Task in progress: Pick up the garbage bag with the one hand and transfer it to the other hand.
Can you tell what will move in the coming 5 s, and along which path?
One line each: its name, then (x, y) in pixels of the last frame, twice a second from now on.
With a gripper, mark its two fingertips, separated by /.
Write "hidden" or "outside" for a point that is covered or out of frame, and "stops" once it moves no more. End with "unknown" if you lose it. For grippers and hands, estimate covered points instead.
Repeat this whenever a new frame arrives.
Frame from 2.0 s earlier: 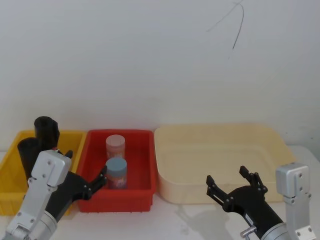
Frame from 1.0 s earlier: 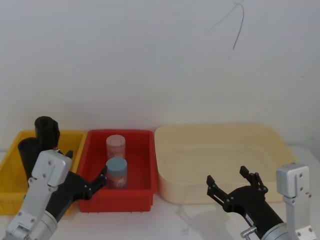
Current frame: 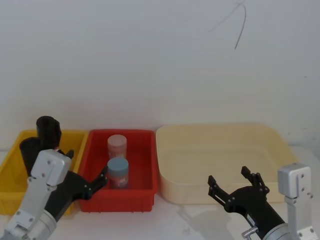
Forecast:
black garbage bag roll: (37, 166) (37, 166) (37, 166) (37, 166) (37, 166) (37, 166) (44, 154) (51, 142) (58, 130) (86, 101) (115, 104)
robot's left gripper: (76, 151)/(108, 167) (57, 156)/(89, 172) (38, 158)/(72, 173) (23, 156)/(57, 171) (24, 153)/(56, 167) (25, 148)/(56, 162) (31, 148)/(50, 157) (38, 146)/(53, 153) (56, 110)/(68, 118) (85, 76)/(96, 84) (123, 81)/(132, 89)

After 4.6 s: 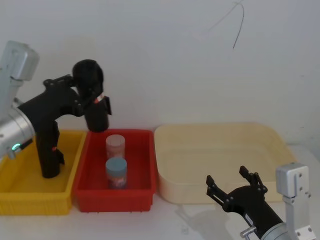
black garbage bag roll: (92, 95) (121, 106) (150, 116) (165, 127) (170, 133) (175, 134) (175, 134) (176, 134) (178, 134) (194, 125) (198, 133)
robot's left gripper: (93, 75)/(103, 83) (128, 84)/(137, 91) (155, 96)/(162, 104) (168, 106)/(174, 113) (174, 111)/(180, 119) (179, 113)/(185, 120) (180, 113)/(186, 121) (181, 114)/(186, 121) (179, 110)/(190, 126) (160, 104)/(176, 124) (131, 100)/(150, 118)
robot's right gripper: (210, 176)/(242, 167) (205, 176)/(237, 164) (185, 169)/(215, 154) (171, 160)/(200, 145) (160, 156)/(189, 141) (154, 151)/(182, 137) (156, 146)/(178, 136) (159, 144)/(174, 137) (161, 142)/(176, 136) (178, 131)/(193, 129) (186, 131)/(205, 129)

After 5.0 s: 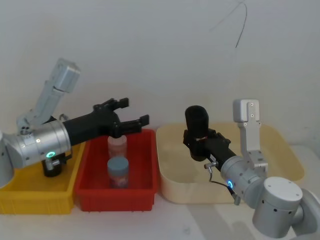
black garbage bag roll: (198, 133) (203, 141) (209, 148) (214, 156) stops
jar with blue lid: (118, 173) (118, 173) (118, 173) (118, 173) (118, 173) (118, 173) (118, 173) (118, 173) (118, 173) (120, 167) (123, 159)
robot's left gripper: (131, 100)/(150, 118) (103, 100)/(127, 115) (88, 101)/(114, 115) (83, 102)/(110, 115) stops
robot's right gripper: (186, 131)/(205, 129) (186, 125)/(215, 120) (191, 105)/(223, 98) (175, 118)/(205, 108) (142, 153)/(170, 138) (117, 172)/(144, 153) (108, 172)/(135, 156) (106, 171)/(132, 156) (106, 170)/(131, 155) (102, 170)/(123, 158) (107, 160)/(124, 152)

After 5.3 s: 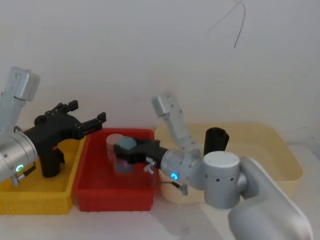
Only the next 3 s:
jar with blue lid: (125, 155) (144, 158) (162, 161) (177, 164) stops
robot's right gripper: (116, 146)/(132, 140) (142, 124)/(159, 118) (163, 124)/(180, 119) (173, 121)/(200, 114) (169, 126)/(198, 117) (162, 134)/(191, 121) (159, 136)/(189, 123)

